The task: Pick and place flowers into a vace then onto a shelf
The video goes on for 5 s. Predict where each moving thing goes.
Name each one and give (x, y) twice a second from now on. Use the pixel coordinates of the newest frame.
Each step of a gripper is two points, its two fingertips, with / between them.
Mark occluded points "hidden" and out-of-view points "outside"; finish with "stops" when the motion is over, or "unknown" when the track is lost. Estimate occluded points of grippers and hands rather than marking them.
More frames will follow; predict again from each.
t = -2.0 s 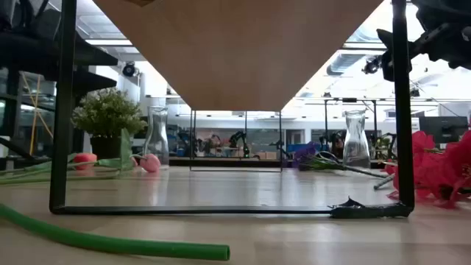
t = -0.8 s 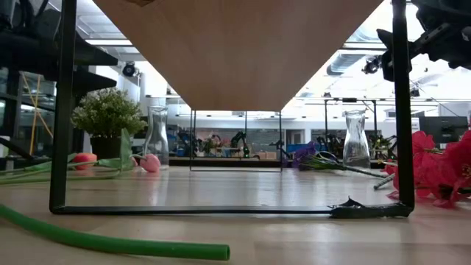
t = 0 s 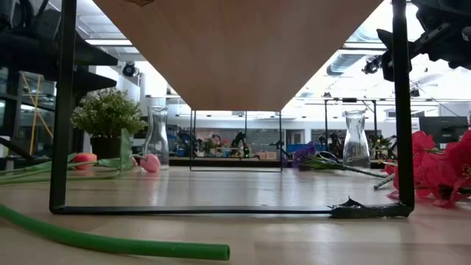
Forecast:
robot's left gripper: (125, 85)/(126, 65) (125, 85)/(126, 65) (128, 62)/(125, 25) (119, 12)/outside outside (84, 44)/(95, 11) (48, 86)/(73, 70) (48, 114)/(77, 111) (47, 130)/(74, 137) (32, 140)/(65, 152) (17, 166)/(55, 176)
robot's right gripper: (409, 2)/(377, 31) (408, 1)/(377, 30) outside outside outside outside outside outside outside outside outside

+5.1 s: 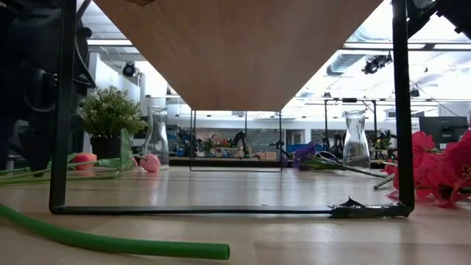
red flower with leafy stem: (77, 168) (77, 168) (77, 168) (79, 168) (80, 167) (81, 167) (80, 159) (82, 96) hidden hidden hidden
robot's left gripper: (17, 166)/(55, 176) (33, 152)/(71, 158) (62, 156)/(99, 156) (65, 176)/(100, 172) (79, 174)/(97, 171) (89, 173)/(91, 173) (84, 156)/(85, 156) (91, 80)/(92, 79) (121, 22)/(122, 21) outside outside

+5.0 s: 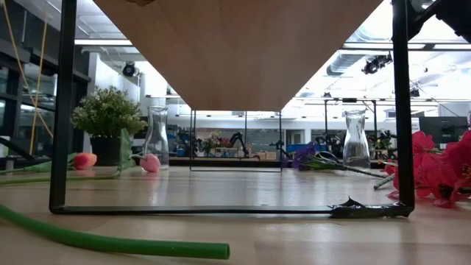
red flower with leafy stem: hidden hidden hidden hidden hidden hidden hidden hidden (169, 26) (170, 49) (172, 68)
robot's left gripper: outside outside outside (182, 38)/(183, 38) (207, 42)/(208, 42) (208, 52)/(209, 52) (207, 68)/(207, 67) (180, 51)/(181, 51) (174, 48)/(174, 47) (176, 62)/(177, 62) (182, 72)/(182, 71)
robot's right gripper: outside outside outside/(385, 1) outside/(385, 1) outside/(385, 1) outside/(384, 6) outside/(384, 13) outside/(384, 15) outside/(384, 15) outside/(384, 15) outside/(384, 9)

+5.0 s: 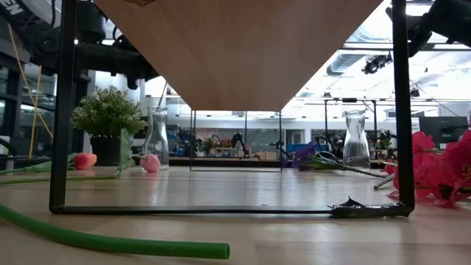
red flower with leafy stem: (172, 68) (168, 79) (161, 90) (163, 91) (163, 97) (163, 103) stops
robot's left gripper: (182, 72)/(182, 71) (176, 83)/(176, 83) (174, 88)/(175, 87) (174, 88)/(175, 87) (173, 92)/(174, 90) (172, 95)/(175, 91) (169, 90)/(174, 85) (154, 23)/(153, 11) outside (151, 25)/(157, 9) (139, 60)/(150, 48)

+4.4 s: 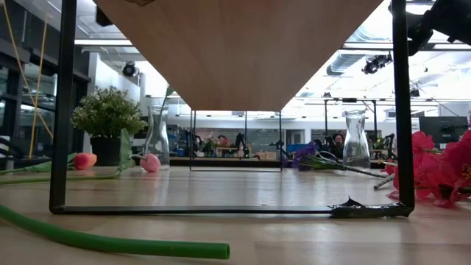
light pink tulip: (99, 166) (99, 166) (99, 166) (99, 166) (99, 166) (99, 168) (99, 170) (104, 169) (107, 149) (107, 109) (107, 46)
curved green flower stem: (107, 241) (107, 241) (107, 241) (107, 241) (107, 241) (107, 241) (107, 241) (98, 230) stops
robot's left gripper: (155, 19)/(159, 3) (145, 50)/(155, 37) (128, 87)/(140, 81) (122, 138)/(136, 132) (129, 147)/(143, 140) (130, 171)/(145, 167) (138, 173)/(147, 171) (146, 170)/(148, 169) (154, 149)/(155, 148) (151, 106)/(152, 105) (153, 52)/(153, 51)

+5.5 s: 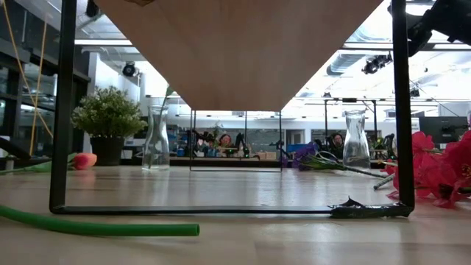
light pink tulip: (110, 4) hidden hidden hidden hidden (157, 34) (161, 40) (162, 44) (155, 54) (159, 64) (165, 77)
robot's left gripper: outside outside outside outside outside (157, 12)/(157, 11) (162, 19)/(162, 18) (162, 22)/(162, 21) (148, 24)/(148, 23) (158, 38)/(158, 37) (165, 51)/(167, 48)

